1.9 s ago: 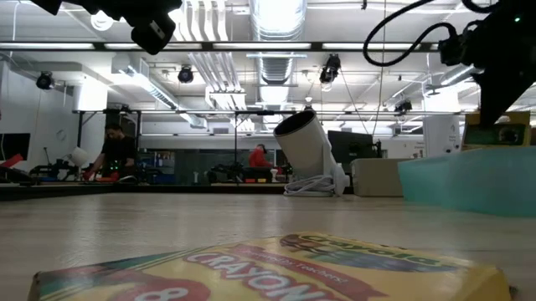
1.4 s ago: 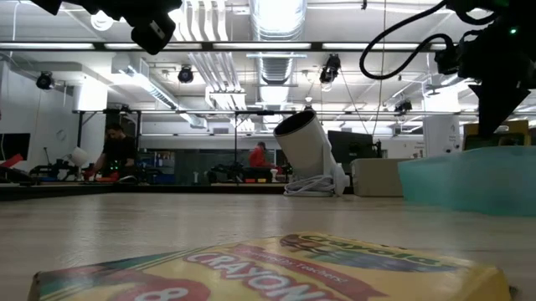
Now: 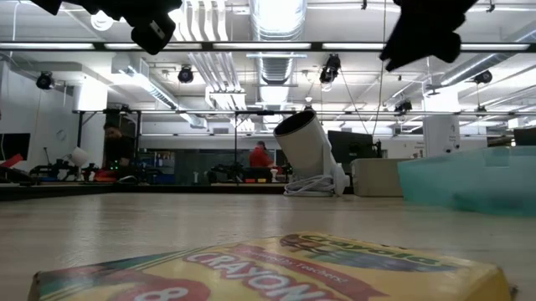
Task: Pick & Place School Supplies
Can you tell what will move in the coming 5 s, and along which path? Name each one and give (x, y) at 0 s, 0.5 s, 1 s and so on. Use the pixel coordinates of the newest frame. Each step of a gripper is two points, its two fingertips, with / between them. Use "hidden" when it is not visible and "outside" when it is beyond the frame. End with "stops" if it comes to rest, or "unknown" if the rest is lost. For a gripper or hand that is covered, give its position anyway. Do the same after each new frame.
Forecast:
robot's left gripper: (178, 1)/outside (178, 1)/outside (178, 1)/outside (178, 1)/outside (180, 5)/(177, 1) (153, 50)/(147, 46) (121, 93)/(109, 87) (154, 90)/(138, 83) (131, 49)/(108, 39) (187, 58)/(167, 48) (222, 120)/(202, 113)
robot's right gripper: (382, 60)/(387, 69) (377, 22)/(371, 36) (357, 40)/(353, 50) (340, 54)/(335, 58) (338, 59)/(333, 62) stops

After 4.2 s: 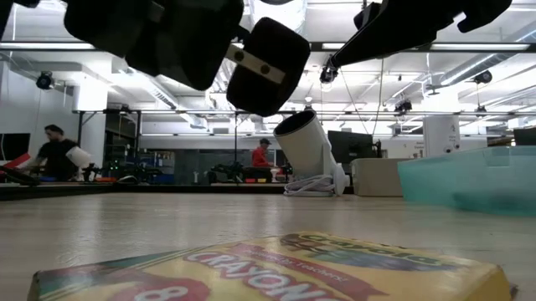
yellow and green Crayola crayon box: (270, 277) (270, 277) (270, 277) (269, 274) (292, 257) (318, 227) (294, 213) (289, 210) stops
robot's left gripper: (149, 10)/outside (216, 131)/(198, 124) (145, 83)/(109, 69) (212, 218)/(185, 219) (256, 262)/(244, 266) (275, 246)/(273, 249) (285, 200)/(283, 202) (244, 96)/(242, 95) (239, 114)/(241, 110) (237, 122)/(239, 118) (224, 147)/(227, 145)
robot's right gripper: (338, 61)/(335, 63) (338, 60)/(335, 63) (337, 60)/(335, 63) (337, 59)/(334, 62) (337, 59)/(334, 62) (337, 59)/(335, 62) (336, 58)/(336, 64) (336, 99)/(336, 103) (311, 167)/(313, 168) stops

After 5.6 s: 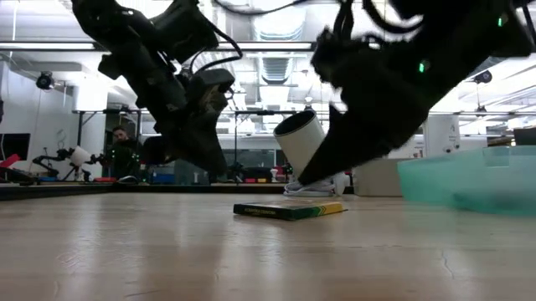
yellow and green Crayola crayon box: (289, 210) (289, 206) (290, 201) (290, 199) (289, 202) (287, 207) stops
robot's left gripper: (221, 172)/(224, 170) (223, 179)/(226, 176) (227, 174)/(229, 171) (232, 169)/(234, 166) (233, 168)/(236, 164) (233, 166)/(235, 163) (231, 165)/(233, 161) (231, 165)/(233, 161) (227, 168)/(233, 159) (235, 166)/(249, 138) (239, 160)/(251, 130)
robot's right gripper: (302, 182)/(304, 182) (300, 205)/(302, 203) (318, 210)/(319, 209) (317, 209)/(318, 207) (315, 208)/(317, 206) (314, 207)/(315, 205) (307, 203)/(309, 201) stops

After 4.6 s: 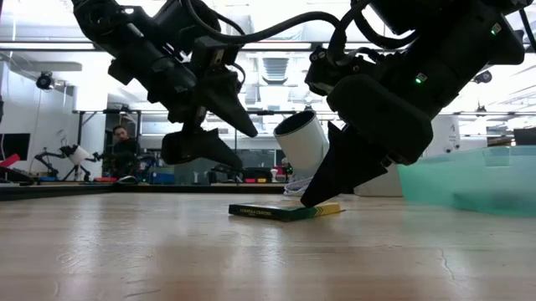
robot's left gripper: (238, 163)/(252, 135) (239, 170)/(252, 140) (253, 194)/(268, 165) (246, 200)/(261, 173) (244, 201)/(260, 175) (244, 201)/(260, 175) (244, 201)/(260, 175) (245, 200)/(261, 175) stops
robot's right gripper: (305, 201)/(307, 200) (305, 200)/(307, 199) (301, 197)/(303, 196) (301, 196)/(303, 196) (300, 196)/(303, 196) (300, 196)/(303, 196) (300, 196)/(303, 196) (302, 197)/(304, 196) (307, 205)/(308, 204) (312, 209)/(314, 208) (312, 209)/(314, 209)

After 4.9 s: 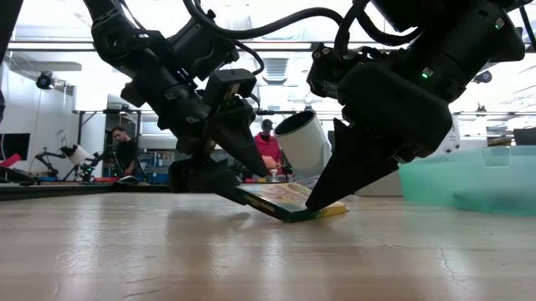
yellow and green Crayola crayon box: (290, 201) (289, 201) (289, 201) (288, 201) (288, 199) (290, 197) (305, 178) (336, 134) (368, 85) (398, 59) (434, 73)
robot's left gripper: (245, 200)/(263, 175) (260, 209)/(277, 181) (264, 209)/(278, 185) (267, 204)/(273, 193) (267, 202)/(272, 195) (269, 200)/(273, 193) (286, 181)/(289, 176) (316, 128)/(316, 122) (349, 71)/(349, 65) (367, 54)/(368, 48) (412, 77)/(413, 73)
robot's right gripper: (312, 209)/(314, 209) (312, 209)/(314, 209) (312, 209)/(314, 208) (312, 209)/(314, 209) (308, 191)/(310, 191) (319, 110)/(321, 112) (356, 42)/(356, 46) (365, 26)/(364, 32) outside outside outside

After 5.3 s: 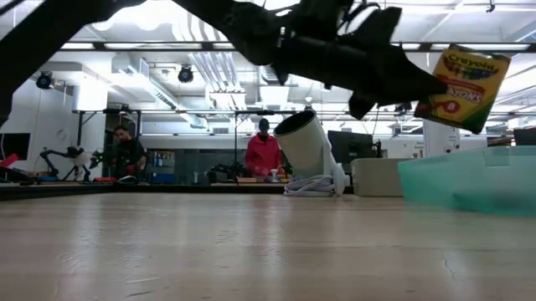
yellow and green Crayola crayon box: (462, 89) (471, 89) (401, 44) (340, 9) (322, 12) (322, 11) (324, 6) (327, 0) hidden hidden hidden
robot's left gripper: (434, 89)/(436, 86) (442, 89)/(444, 86) (429, 46)/(431, 44) (316, 8)/(316, 5) (305, 14)/(305, 11) (306, 13)/(305, 10) (306, 3)/outside outside outside stops

